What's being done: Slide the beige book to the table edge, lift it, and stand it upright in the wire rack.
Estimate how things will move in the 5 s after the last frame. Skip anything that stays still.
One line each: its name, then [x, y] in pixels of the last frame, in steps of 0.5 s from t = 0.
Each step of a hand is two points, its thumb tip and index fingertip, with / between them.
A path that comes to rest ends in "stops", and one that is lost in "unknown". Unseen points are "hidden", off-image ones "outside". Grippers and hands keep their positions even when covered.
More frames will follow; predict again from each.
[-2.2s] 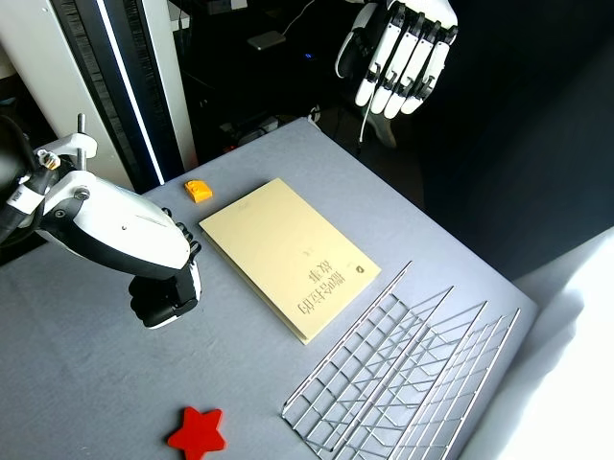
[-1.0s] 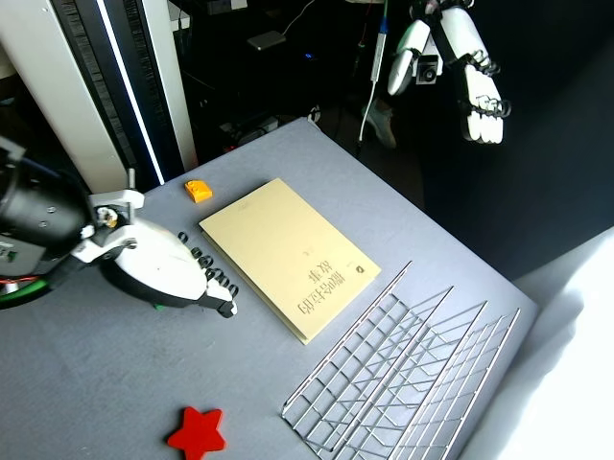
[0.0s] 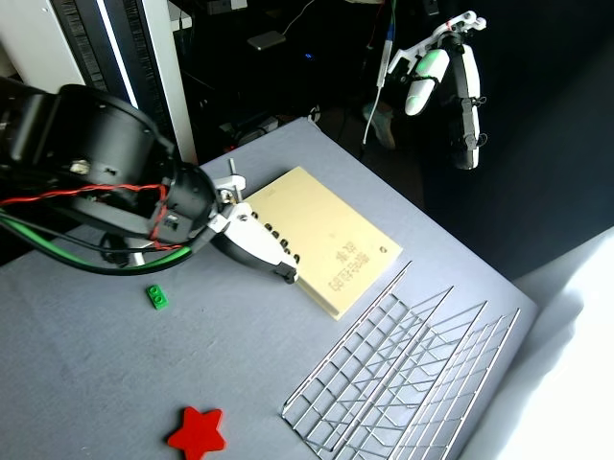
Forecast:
beige book: [318, 240] [333, 226] [348, 212] [363, 198] [370, 192] [373, 190] [374, 187] [375, 186] [375, 186] [377, 185] [380, 183]
left robot hand: [240, 236]/[269, 236] [257, 219]/[285, 218] [275, 203]/[302, 200] [293, 187]/[319, 182] [300, 178]/[323, 172] [303, 176]/[324, 169] [304, 169]/[325, 163] [307, 169]/[330, 163] [309, 176]/[333, 171] [314, 177]/[338, 172] [317, 173]/[341, 167]
right robot hand: [411, 112]/[465, 167] [413, 123]/[456, 172] [416, 133]/[446, 178] [418, 144]/[436, 183] [419, 151]/[436, 191] [419, 156]/[438, 194] [421, 158]/[440, 195] [421, 162]/[439, 197] [418, 166]/[438, 200] [417, 169]/[439, 203] [420, 169]/[443, 203]

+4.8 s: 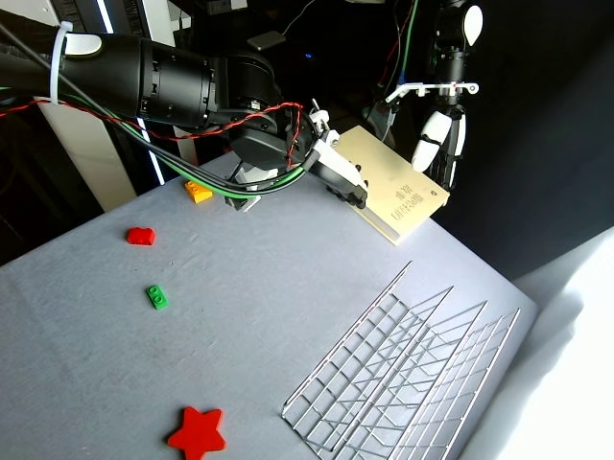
beige book: [379, 184] [381, 182] [375, 182] [374, 183] [373, 184] [373, 184] [375, 180] [384, 175] [391, 167] [395, 163] [397, 162]
left robot hand: [319, 173]/[342, 167] [315, 172]/[338, 167] [292, 190]/[323, 190] [253, 209]/[299, 218] [220, 229]/[272, 249] [186, 253]/[243, 291] [159, 258]/[224, 325] [147, 263]/[210, 339] [148, 264]/[210, 342] [154, 265]/[222, 346] [155, 267]/[224, 347]
right robot hand: [418, 169]/[442, 203] [422, 170]/[444, 203] [408, 176]/[430, 202] [405, 185]/[425, 202] [398, 191]/[419, 202] [396, 190]/[418, 201] [395, 187]/[418, 200] [402, 182]/[424, 197] [405, 174]/[430, 193] [407, 171]/[433, 190] [408, 170]/[434, 189]

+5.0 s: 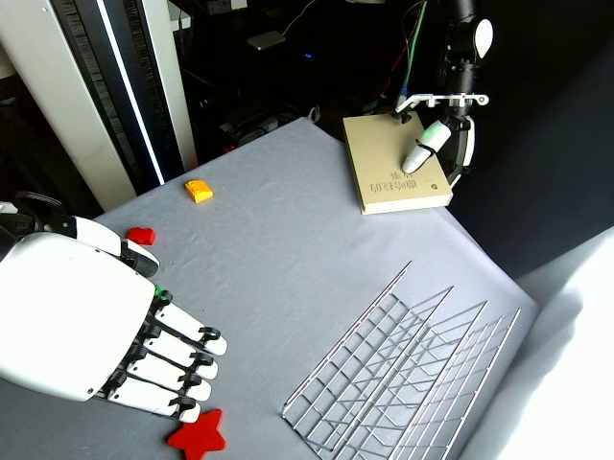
beige book: [397, 162] [407, 161] [422, 165] [447, 167] [486, 164] [544, 129] [555, 127] [536, 133] [517, 138] [501, 168] [485, 201]
left robot hand: [155, 267]/[224, 347] [152, 273]/[220, 350] [151, 274]/[217, 352] [150, 276]/[215, 354] [148, 280]/[214, 356] [148, 285]/[211, 364] [147, 287]/[212, 367] [145, 288]/[209, 368] stops
right robot hand: [408, 170]/[434, 189] [418, 168]/[445, 187] [433, 167]/[460, 185] [453, 161]/[483, 181] [485, 146]/[518, 170] [554, 91]/[590, 129] [574, 59]/[610, 110] [551, 78]/[578, 138] [528, 97]/[546, 165] [513, 129]/[527, 204] [489, 168]/[502, 237]

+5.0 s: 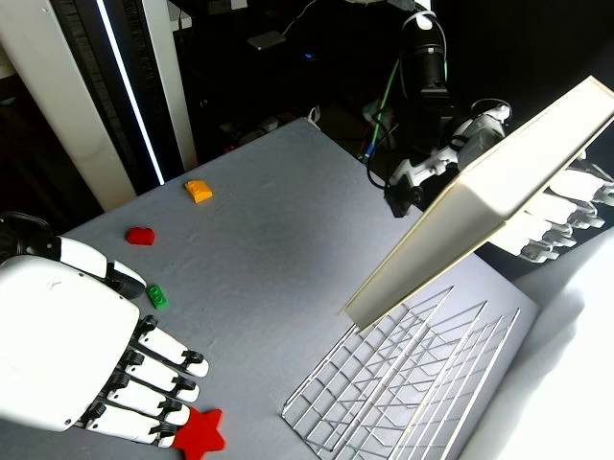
beige book: [485, 201] [502, 241] [482, 255] [479, 276] [459, 296] [437, 309] [420, 312] [412, 310] [422, 310] [424, 313] [421, 319]
metal wire rack: [403, 378] [403, 378] [403, 378] [403, 378] [403, 378] [402, 377] [395, 375] stops
left robot hand: [142, 288]/[205, 370] [143, 290]/[202, 374] [144, 292]/[202, 374] [145, 291]/[204, 373] [146, 292]/[203, 374] [140, 302]/[195, 386] [134, 307]/[189, 389] stops
right robot hand: [489, 168]/[502, 237] [491, 195]/[537, 259] [465, 215]/[513, 275] [464, 239]/[514, 290] [445, 262]/[498, 306] [428, 276]/[481, 312] [411, 279]/[460, 318] [404, 278]/[448, 319] [415, 276]/[463, 317] [427, 264]/[477, 325] [440, 246]/[492, 339]

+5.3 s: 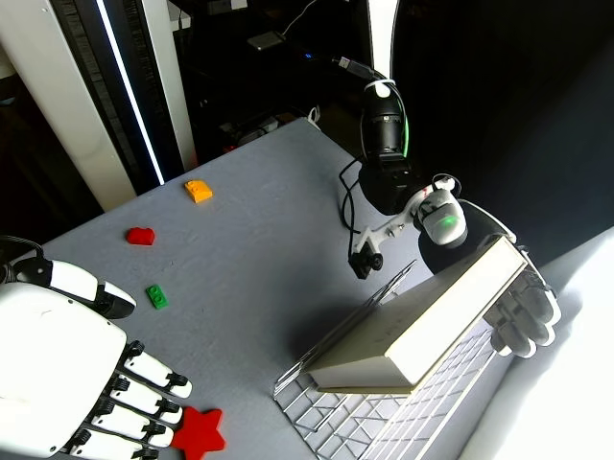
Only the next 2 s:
beige book: [419, 322] [423, 315] [421, 307] [417, 305] [415, 303]
metal wire rack: [392, 372] [404, 373] [413, 374] stops
left robot hand: [132, 308]/[189, 389] [133, 298]/[193, 377] [154, 267]/[216, 313] [178, 227]/[232, 232] [178, 182]/[229, 184]
right robot hand: [448, 235]/[501, 347] [500, 195]/[549, 333] [522, 159]/[574, 277] [467, 147]/[539, 230] [434, 138]/[499, 198]

